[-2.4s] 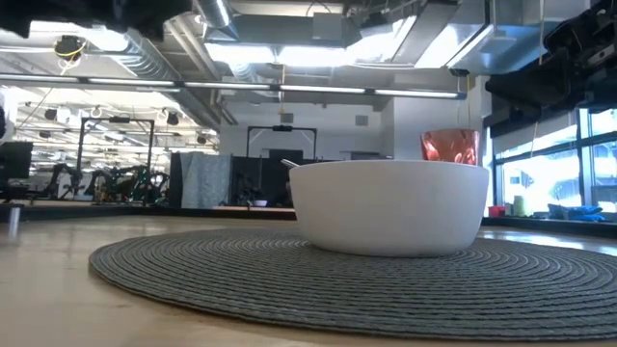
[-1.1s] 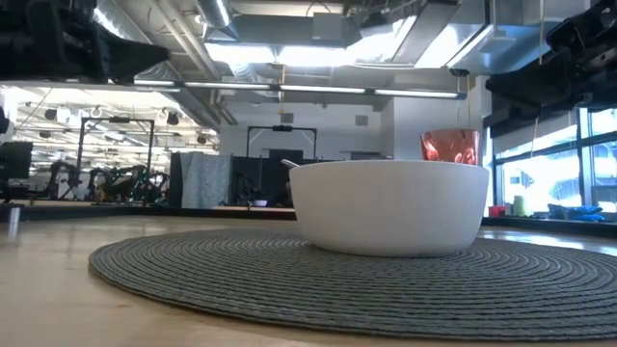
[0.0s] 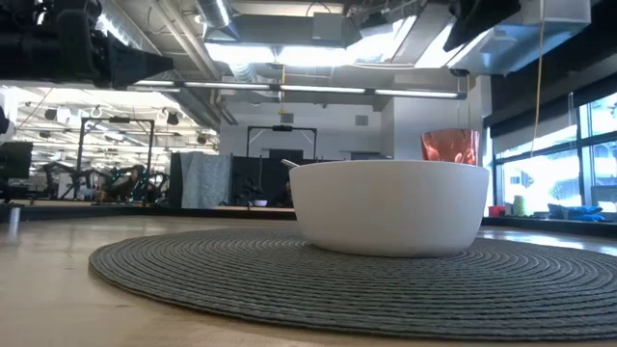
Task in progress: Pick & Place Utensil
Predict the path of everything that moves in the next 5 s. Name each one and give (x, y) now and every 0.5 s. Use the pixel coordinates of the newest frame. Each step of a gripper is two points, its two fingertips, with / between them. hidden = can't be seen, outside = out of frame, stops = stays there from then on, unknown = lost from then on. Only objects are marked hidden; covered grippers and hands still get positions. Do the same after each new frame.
red translucent cup: (448, 179) (448, 179) (448, 179) (448, 179) (448, 179) (448, 179) (448, 179) (454, 169) (477, 155) (496, 155) (495, 159)
robot's right gripper: (455, 47)/(446, 51) (463, 87)/(452, 89) (464, 108)/(454, 112) (461, 123)/(451, 126) (457, 126)/(451, 128) (461, 127)/(456, 129) (457, 134)/(452, 135) (463, 136)/(462, 136) (507, 103)/(506, 103) (518, 109)/(516, 109) (524, 112)/(507, 116)

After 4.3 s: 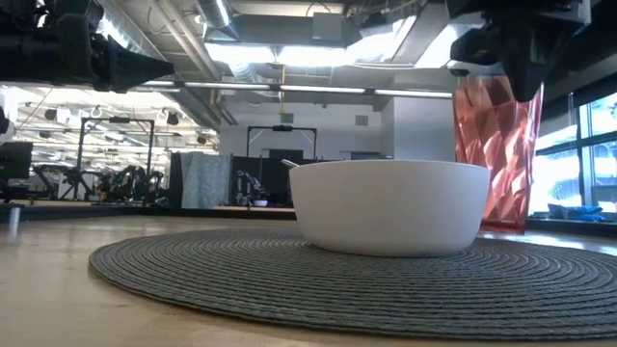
robot's right gripper: (518, 99)/(516, 99) (518, 115)/(510, 117) (524, 78)/(498, 87) (369, 7)/(368, 9) (320, 145)/(324, 149) (308, 193)/(317, 196) (320, 213)/(331, 215) (322, 219)/(331, 220) (328, 221)/(328, 221) (289, 159)/(289, 159) outside

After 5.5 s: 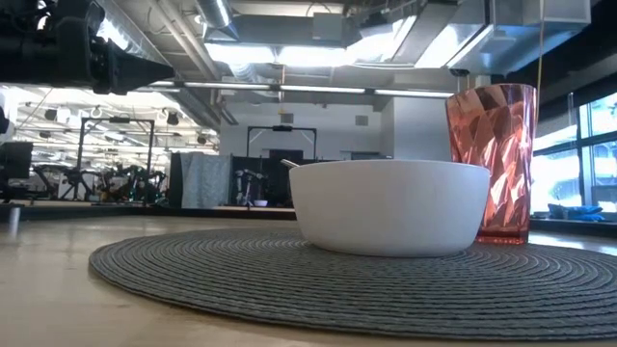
red straw: hidden (500, 14) (498, 38) (486, 81) (483, 108) (482, 114) (483, 114) (483, 114) (479, 111) (475, 110) (470, 111)
robot's right gripper: outside outside outside (476, 2)/(476, 2) (463, 41)/(462, 43) (466, 4)/(454, 24) outside/(465, 6) (536, 68)/(508, 79) (520, 105)/(504, 106) (502, 105)/(500, 105) (513, 102)/(503, 104)

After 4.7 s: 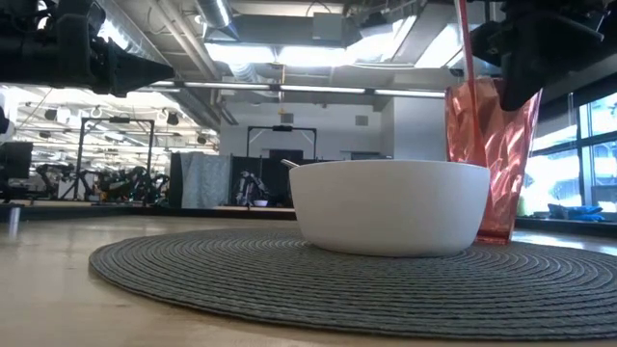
red straw: (474, 111) (468, 111) (463, 112) stops
robot's left gripper: (174, 73)/(174, 72) (174, 73)/(174, 72) (174, 73)/(174, 73) (174, 87)/(174, 87) (160, 21)/(160, 21) (168, 49)/(168, 49) (165, 89)/(165, 89) (156, 79)/(156, 79) stops
robot's right gripper: (505, 105)/(502, 106) (506, 72)/(491, 78) (502, 48)/(483, 56) outside outside (519, 43)/(519, 43) (505, 66)/(505, 67) (496, 73)/(496, 73) (494, 76)/(494, 77) stops

